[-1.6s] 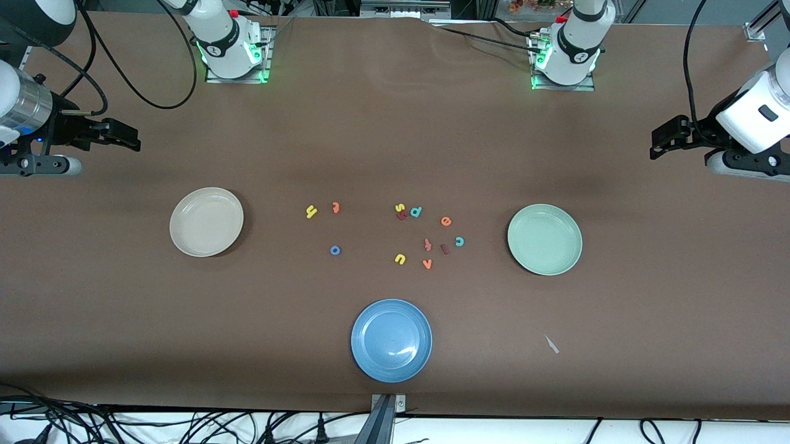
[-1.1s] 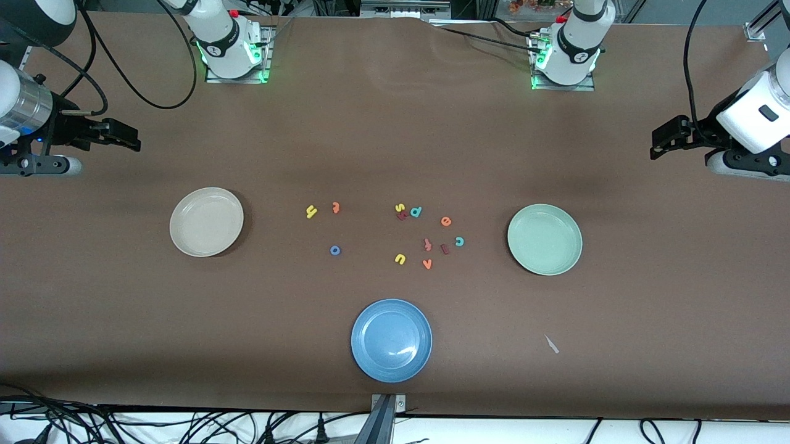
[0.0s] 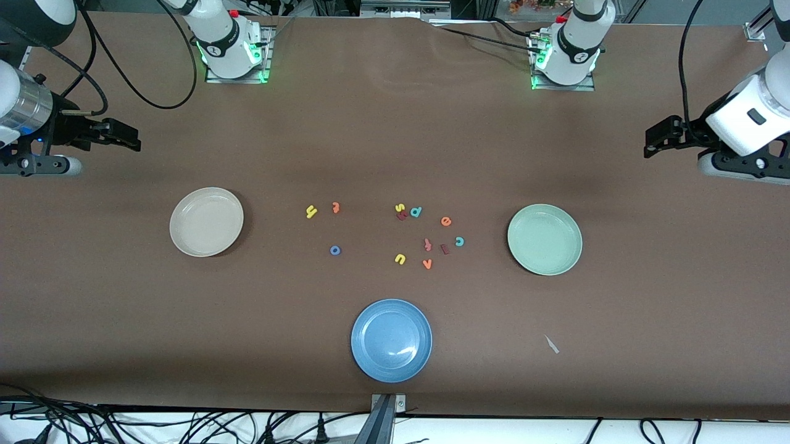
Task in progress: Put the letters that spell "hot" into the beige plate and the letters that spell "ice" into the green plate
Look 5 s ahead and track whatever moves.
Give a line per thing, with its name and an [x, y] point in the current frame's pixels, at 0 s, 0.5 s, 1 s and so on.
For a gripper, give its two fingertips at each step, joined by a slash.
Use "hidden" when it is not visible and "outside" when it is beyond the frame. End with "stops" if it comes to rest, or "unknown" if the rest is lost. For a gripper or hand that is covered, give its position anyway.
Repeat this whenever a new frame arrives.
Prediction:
robot's left gripper: [646, 153]/[695, 159] [581, 167]/[623, 178] [517, 214]/[554, 226] [466, 230]/[499, 240] [453, 230]/[481, 239] [455, 236]/[473, 241] [455, 241]/[466, 244] [461, 238]/[468, 240] [508, 242]/[516, 244] [530, 243]/[540, 244] [505, 241]/[538, 248]
robot's right gripper: [92, 147]/[138, 147] [92, 147]/[137, 148] [103, 154]/[147, 155] [156, 175]/[198, 180] [212, 204]/[247, 214] [239, 217]/[268, 230] [281, 215]/[304, 235] [296, 205]/[316, 224] [300, 201]/[319, 220] [308, 208]/[317, 217] [311, 210]/[317, 215]

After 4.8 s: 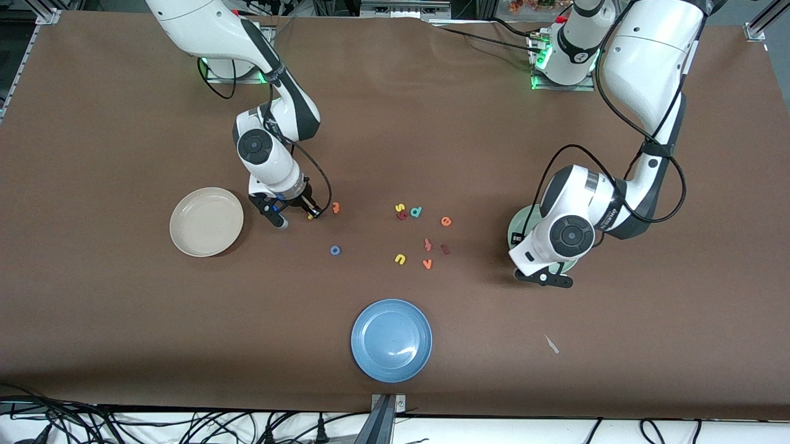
yellow letter h: [310, 213] [309, 215] [247, 213] [205, 205] [213, 202] [214, 202] [214, 202] [214, 202] [214, 202] [214, 202] hidden
orange letter t: [336, 207] [336, 207] [336, 207] [336, 207] [336, 207] [336, 207] [336, 207] [336, 207] [336, 207] [336, 207] [306, 211]
robot's left gripper: [523, 242]/[546, 246] [478, 244]/[513, 246] [444, 250]/[475, 241] [429, 244]/[448, 239] [439, 247]/[451, 244] [440, 246]/[451, 243] [444, 247]/[447, 246] [479, 247]/[481, 246] [525, 228]/[528, 228] [527, 229]/[546, 228] [481, 219]/[515, 217]
robot's right gripper: [311, 210]/[316, 215] [310, 211]/[316, 216] [245, 208]/[254, 212] [197, 201]/[207, 203] [203, 197]/[233, 203] [270, 191]/[301, 197] [305, 198]/[336, 205] [319, 199]/[348, 204] [325, 201]/[346, 205] [333, 205]/[340, 206] [329, 208]/[335, 209]

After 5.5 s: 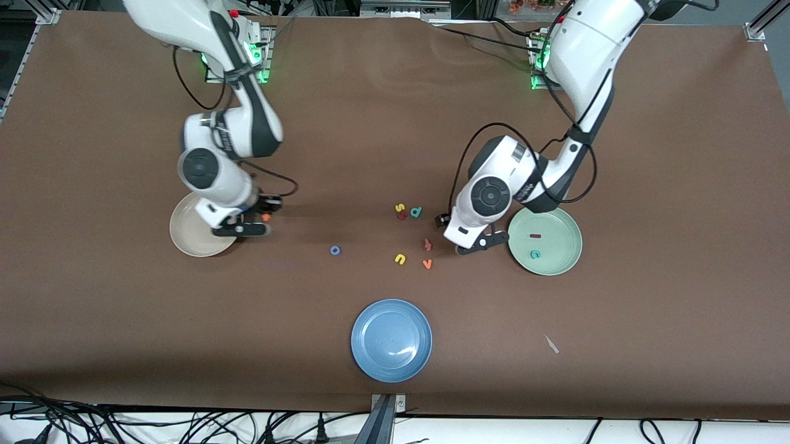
orange letter t: [265, 216] [229, 210] [231, 211] hidden [231, 211] stops
robot's left gripper: [445, 221]/[475, 211] [446, 225]/[459, 219] [443, 228]/[456, 223] [440, 224]/[448, 220] [454, 224]/[462, 221] [507, 229]/[517, 227] [524, 231]/[543, 229] [520, 223]/[557, 220] [540, 205]/[583, 200] [606, 169]/[656, 174] [634, 144]/[684, 147]
robot's right gripper: [260, 211]/[267, 211] [208, 203]/[215, 202] [202, 207]/[233, 204] [262, 216]/[295, 216] [310, 229]/[342, 231] [316, 233]/[348, 237] [319, 240]/[349, 243] [323, 244]/[343, 246] [326, 246]/[340, 247] stops

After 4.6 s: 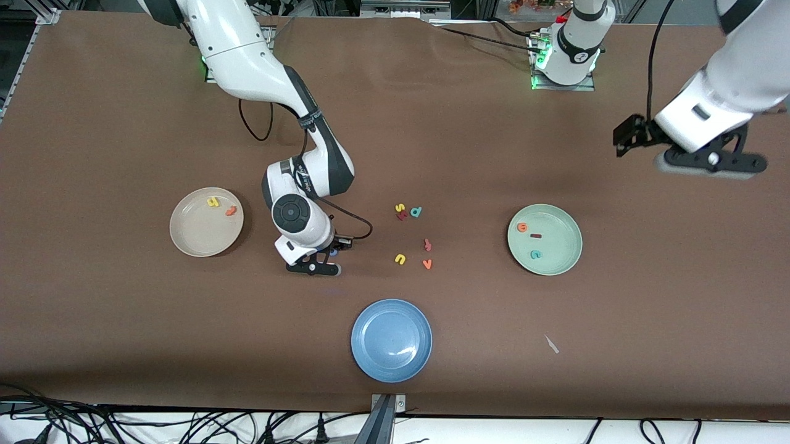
robot's left gripper: [619, 152]/[670, 157] [631, 146]/[681, 149] [635, 150]/[686, 153] [636, 151]/[687, 154] stops

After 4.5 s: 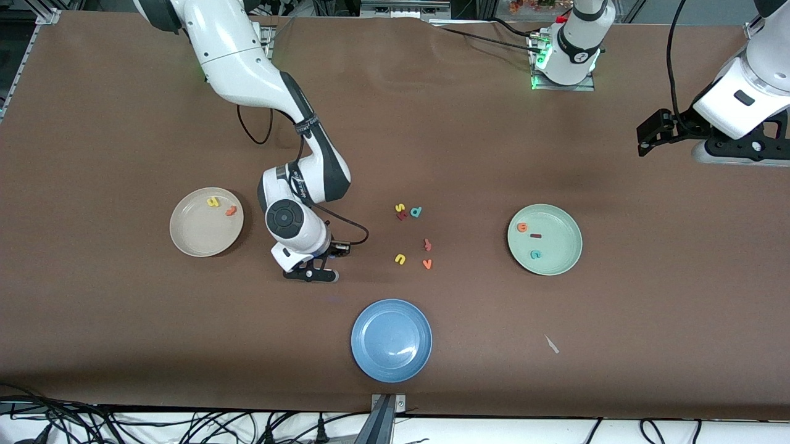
blue letter o: [332, 254] [332, 254] [332, 254] [332, 254] hidden hidden hidden [214, 213] stops
robot's right gripper: [325, 253]/[338, 254] [326, 253]/[338, 254] [328, 254]/[338, 254] [328, 254]/[338, 254] [324, 249]/[334, 249] [262, 235]/[272, 234] [199, 212]/[208, 209] [188, 216]/[219, 210] [195, 212]/[230, 209] [154, 201]/[195, 198] [103, 153]/[151, 150]

